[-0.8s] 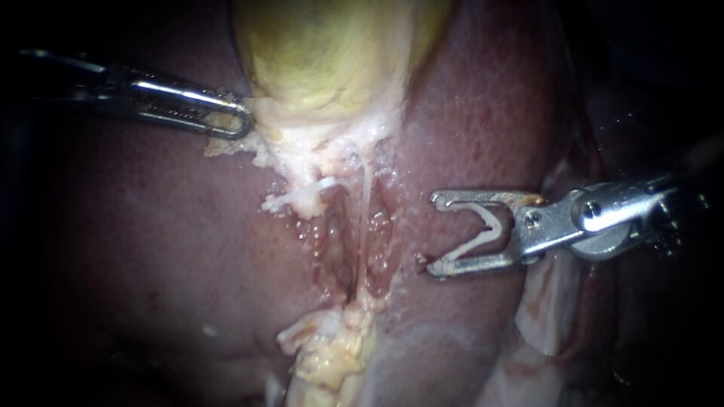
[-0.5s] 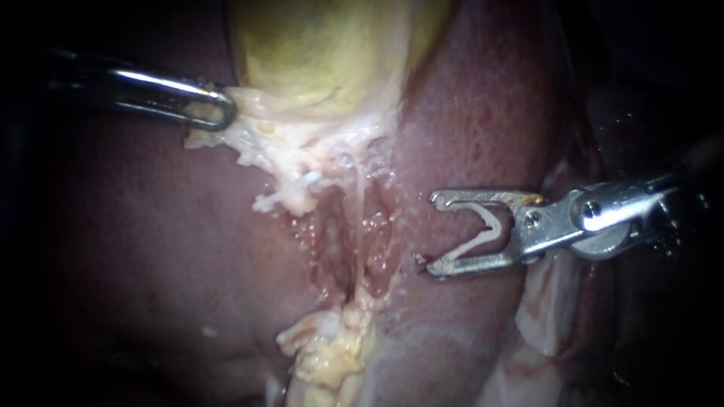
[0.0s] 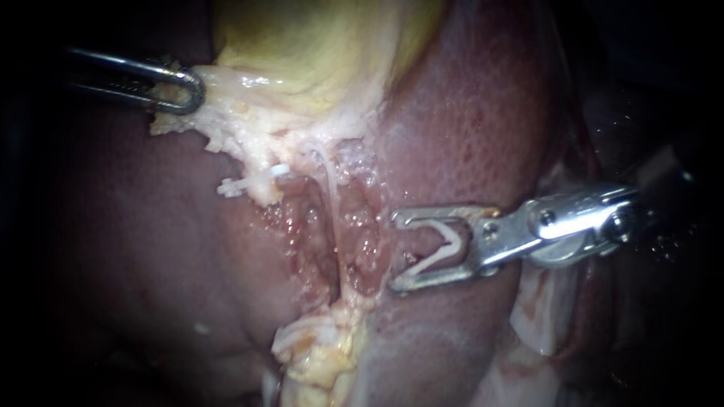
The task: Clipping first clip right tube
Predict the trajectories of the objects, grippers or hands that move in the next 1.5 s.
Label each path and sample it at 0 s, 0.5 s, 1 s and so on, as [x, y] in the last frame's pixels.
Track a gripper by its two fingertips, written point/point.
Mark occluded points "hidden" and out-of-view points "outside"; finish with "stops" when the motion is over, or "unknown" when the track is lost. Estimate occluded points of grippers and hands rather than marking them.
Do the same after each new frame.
white surgical clip: [431, 246] [361, 276] [361, 306] [362, 330]
thin pale tissue tube: [337, 224] [335, 226] [339, 234] [343, 241]
right gripper: [393, 216]/[390, 285] [322, 250]/[320, 311] [319, 289]/[321, 336] [317, 321]/[321, 356]

